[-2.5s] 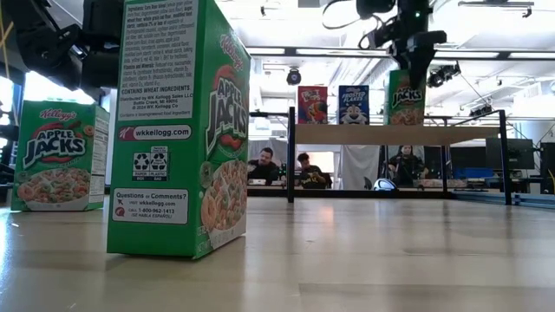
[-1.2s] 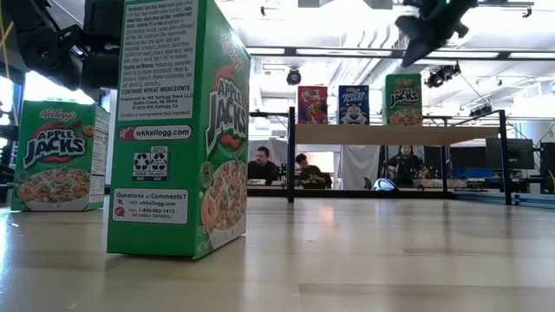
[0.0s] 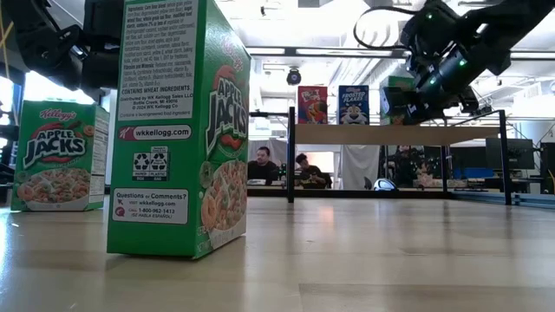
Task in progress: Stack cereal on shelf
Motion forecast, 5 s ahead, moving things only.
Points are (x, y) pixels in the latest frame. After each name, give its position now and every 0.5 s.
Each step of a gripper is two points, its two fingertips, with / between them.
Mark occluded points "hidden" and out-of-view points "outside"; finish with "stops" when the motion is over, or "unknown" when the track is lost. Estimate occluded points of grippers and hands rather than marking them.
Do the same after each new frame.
robot's right gripper: (405, 123)/(405, 123) (397, 119)/(397, 119) (391, 116)/(391, 116) (392, 117)/(392, 117) (393, 117)/(393, 117) (395, 118)/(395, 118) (393, 117)/(393, 117) (390, 116)/(390, 116) (386, 104)/(386, 104) (388, 106)/(388, 106) (398, 93)/(398, 93)

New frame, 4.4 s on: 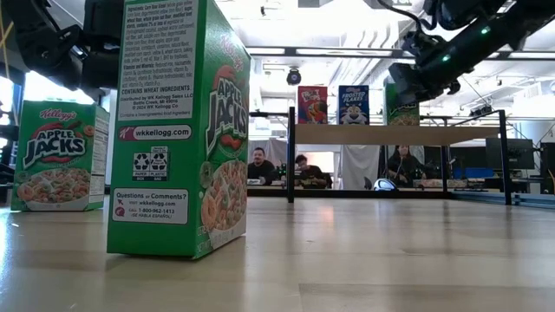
robot's left gripper: (232, 74)/(232, 74) (234, 69)/(234, 69) (234, 70)/(234, 70) (234, 71)/(234, 71) (234, 72)/(234, 72) (234, 73)/(234, 73) (234, 73)/(234, 73) (233, 80)/(233, 80) (229, 71)/(229, 71) (180, 84)/(179, 83) (164, 99)/(156, 96)
robot's right gripper: (390, 106)/(390, 106) (393, 98)/(393, 98) (406, 106)/(406, 106) (399, 117)/(399, 117) (398, 119)/(398, 119) (407, 121)/(407, 121) (409, 120)/(409, 120) (403, 109)/(403, 109) (381, 73)/(381, 73) (387, 64)/(387, 64) (387, 62)/(387, 62)

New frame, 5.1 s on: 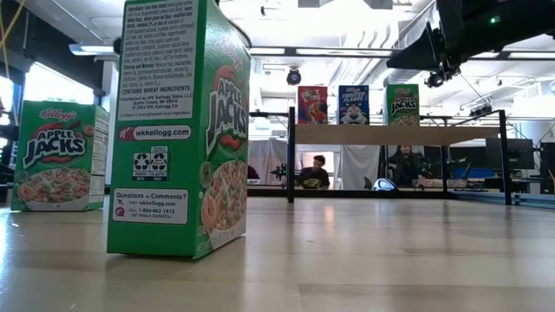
red Froot Loops cereal box: hidden hidden hidden hidden hidden hidden hidden (257, 128) (275, 132) (260, 151) (248, 163)
robot's left gripper: (165, 105)/(155, 103) (171, 116)/(162, 112) (170, 125)/(159, 121) (160, 139)/(148, 137) (156, 137)/(148, 135) (184, 110)/(178, 104) (203, 96)/(199, 88) (250, 99)/(249, 89) (270, 103)/(270, 94) (266, 108)/(265, 98) (256, 99)/(254, 88)

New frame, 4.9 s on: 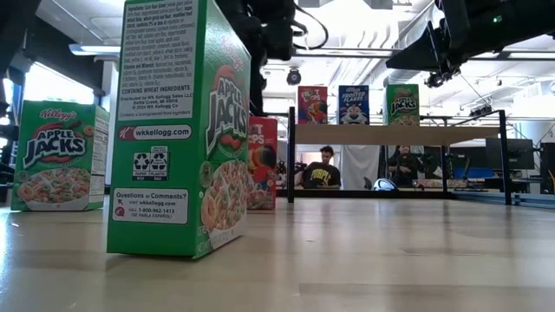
red Froot Loops cereal box: (248, 163) (248, 163) (248, 163) (248, 163) (248, 163) (248, 163) (248, 156) (263, 118) (298, 64) (319, 54) (316, 74)
robot's left gripper: (259, 107)/(257, 96) (240, 71)/(240, 57) (235, 88)/(239, 69) (236, 106)/(241, 92) (236, 120)/(242, 110) (233, 123)/(236, 113) (231, 123)/(232, 115) (248, 81)/(248, 73) (276, 33)/(278, 24) (296, 39)/(300, 31) (294, 61)/(298, 56)

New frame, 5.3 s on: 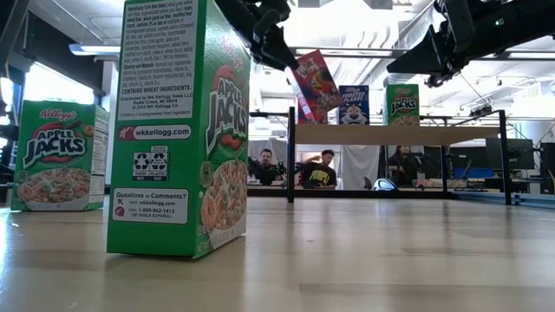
red Froot Loops cereal box: (314, 86) (317, 97) (317, 97) (317, 97) (316, 99) (314, 100) stops
robot's left gripper: (293, 63)/(296, 58) (288, 65)/(293, 62) (295, 33)/(296, 31) (329, 68)/(329, 67) (324, 81)/(324, 81) (325, 75)/(325, 75) (313, 87)/(313, 87) (311, 87)/(311, 87) (300, 84)/(300, 84) (300, 85)/(300, 85) (314, 86)/(314, 86)

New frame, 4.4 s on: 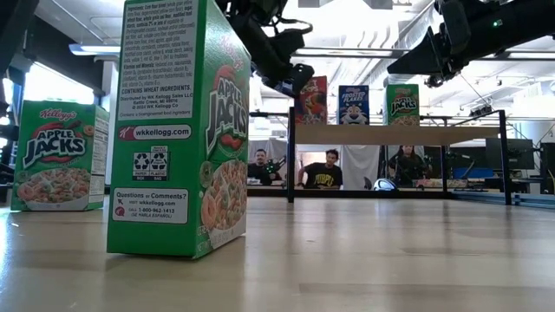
robot's left gripper: (298, 86)/(298, 86) (313, 82)/(313, 82) (314, 84)/(314, 84) (313, 85)/(313, 85) (319, 85)/(319, 85) (322, 91)/(322, 91) (320, 88)/(321, 88) (329, 69)/(329, 69) (275, 46)/(275, 46) (210, 85)/(210, 85) (201, 112)/(204, 111)
robot's right gripper: (388, 68)/(388, 68) (388, 68)/(388, 68) (388, 67)/(388, 67) (388, 67)/(388, 67) (388, 67)/(388, 67) (387, 66)/(387, 66) (388, 66)/(388, 66) (388, 69)/(388, 69) (377, 78)/(377, 78) (358, 81)/(358, 81) (358, 81)/(358, 81)

